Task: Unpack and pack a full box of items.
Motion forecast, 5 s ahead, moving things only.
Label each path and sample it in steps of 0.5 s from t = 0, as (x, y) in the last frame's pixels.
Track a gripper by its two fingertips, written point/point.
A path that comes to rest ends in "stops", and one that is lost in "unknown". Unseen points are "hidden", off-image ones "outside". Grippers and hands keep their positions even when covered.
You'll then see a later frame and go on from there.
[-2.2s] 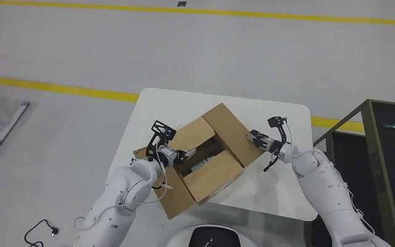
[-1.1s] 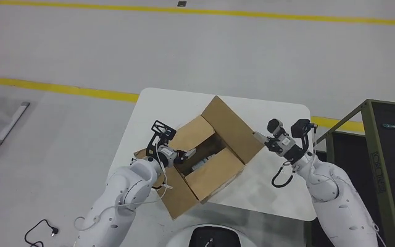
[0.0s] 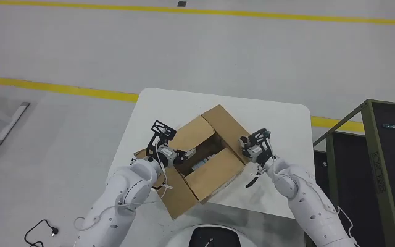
cardboard box: (200, 159) (200, 159) (200, 159) (200, 159) (199, 158) (198, 158) (196, 158) (196, 158) (195, 158) (196, 160) (205, 167)
white spray bottle: (202, 164) (202, 164) (202, 164) (202, 164) (202, 162) (200, 161) (198, 161) (197, 161) (196, 161) (195, 163) (207, 171)
robot's right gripper: (238, 140)/(238, 140) (235, 139)/(239, 137) (235, 171)/(241, 165) (237, 186)/(237, 185) (238, 168)/(239, 168) (243, 146)/(243, 146) (236, 171)/(250, 163) (227, 170)/(240, 167) (221, 162)/(239, 161) (230, 155)/(235, 155) (247, 144)/(247, 144)

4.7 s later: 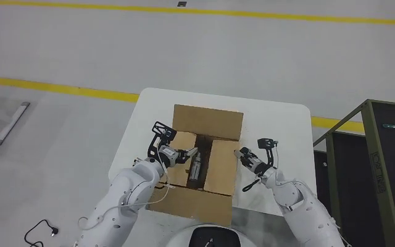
cardboard box: (199, 163) (209, 169) (209, 169) (209, 169) (211, 163) (214, 157) (210, 158) stops
white spray bottle: (196, 167) (214, 173) (211, 174) (210, 174) (213, 170) (216, 165) (210, 165) (206, 165) stops
robot's left gripper: (168, 134)/(199, 151) (168, 134)/(199, 151) (168, 134)/(199, 151) (168, 134)/(199, 151) (168, 134)/(199, 151) (168, 134)/(199, 151) (168, 134)/(199, 151) (168, 134)/(199, 151) (170, 135)/(201, 152) (186, 137)/(211, 161) (186, 138)/(212, 162)
robot's right gripper: (235, 151)/(240, 151) (248, 145)/(248, 145) (234, 163)/(250, 161) (236, 157)/(241, 157) (247, 148)/(251, 150) (249, 150)/(251, 150) (246, 154)/(247, 154) (247, 152)/(271, 147) (255, 151)/(276, 144) (272, 148)/(272, 148) (271, 151)/(272, 151)

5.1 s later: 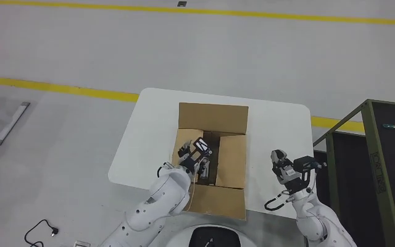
cardboard box: (209, 159) (209, 159) (209, 158) (206, 155) (212, 156) (216, 156) stops
white spray bottle: (205, 165) (205, 165) (205, 165) (202, 163) (215, 164) (216, 164) (209, 163) (219, 164) (215, 164) stops
robot's left gripper: (186, 139)/(210, 164) (186, 142)/(206, 166) (182, 138)/(203, 161) (185, 139)/(192, 145) (190, 138)/(190, 138) (172, 137)/(185, 141) (158, 133)/(192, 143) (144, 128)/(179, 138) (137, 130)/(170, 140) (140, 135)/(170, 147) (142, 139)/(171, 151)

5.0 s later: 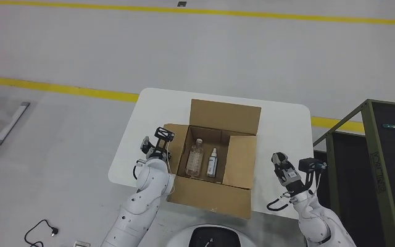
robot's left gripper: (142, 139)/(171, 151) (143, 140)/(172, 152) (145, 126)/(178, 139) (180, 123)/(212, 146) (212, 140)/(238, 170) (218, 145)/(245, 173) (224, 153)/(250, 171) (222, 157)/(248, 168) (220, 157)/(244, 159) (222, 159)/(243, 158) (228, 162)/(249, 160)
robot's right gripper: (272, 153)/(273, 153) (272, 153)/(272, 153) (272, 152)/(272, 152) (274, 150)/(275, 150) (278, 150)/(278, 150) (275, 154)/(275, 154) (272, 155)/(272, 155) (272, 153)/(272, 153) (272, 155)/(272, 155) (271, 157)/(271, 157) (281, 158)/(281, 158)

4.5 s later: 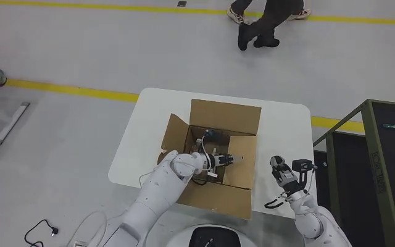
cardboard box: (217, 156) (221, 156) (225, 155) (220, 154) (215, 154) stops
white spray bottle: (212, 164) (220, 164) (227, 165) hidden hidden hidden (215, 162) hidden hidden (215, 162) (215, 162)
robot's left gripper: (222, 159)/(243, 158) (228, 162)/(249, 160) (238, 156)/(256, 155) (242, 155)/(259, 155) (251, 158)/(269, 160) (261, 167)/(282, 171) (256, 165)/(280, 168) (260, 160)/(284, 164) (235, 137)/(255, 136) (207, 137)/(227, 134) (209, 138)/(229, 136)
robot's right gripper: (271, 157)/(271, 157) (281, 158)/(281, 158) (276, 162)/(276, 162) (256, 164)/(256, 164) (260, 161)/(260, 161) (299, 157)/(299, 157) (310, 159)/(310, 159) (307, 155)/(308, 155) (310, 141)/(310, 141) (261, 138)/(261, 138) (259, 148)/(259, 148)

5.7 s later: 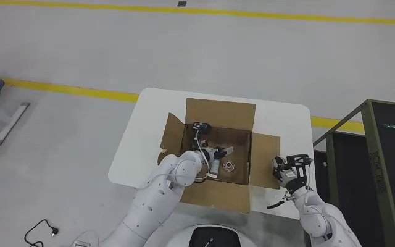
robot's left gripper: (206, 145)/(235, 150) (207, 146)/(236, 151) (196, 145)/(226, 156) (195, 146)/(225, 156) (187, 152)/(217, 154) (185, 150)/(214, 153) (185, 153)/(214, 156) (183, 153)/(212, 156) (182, 155)/(210, 158) (182, 155)/(210, 158) (186, 156)/(215, 160)
robot's right gripper: (272, 159)/(272, 159) (272, 159)/(272, 159) (274, 158)/(274, 158) (274, 157)/(274, 157) (274, 155)/(274, 155) (276, 155)/(277, 155) stops

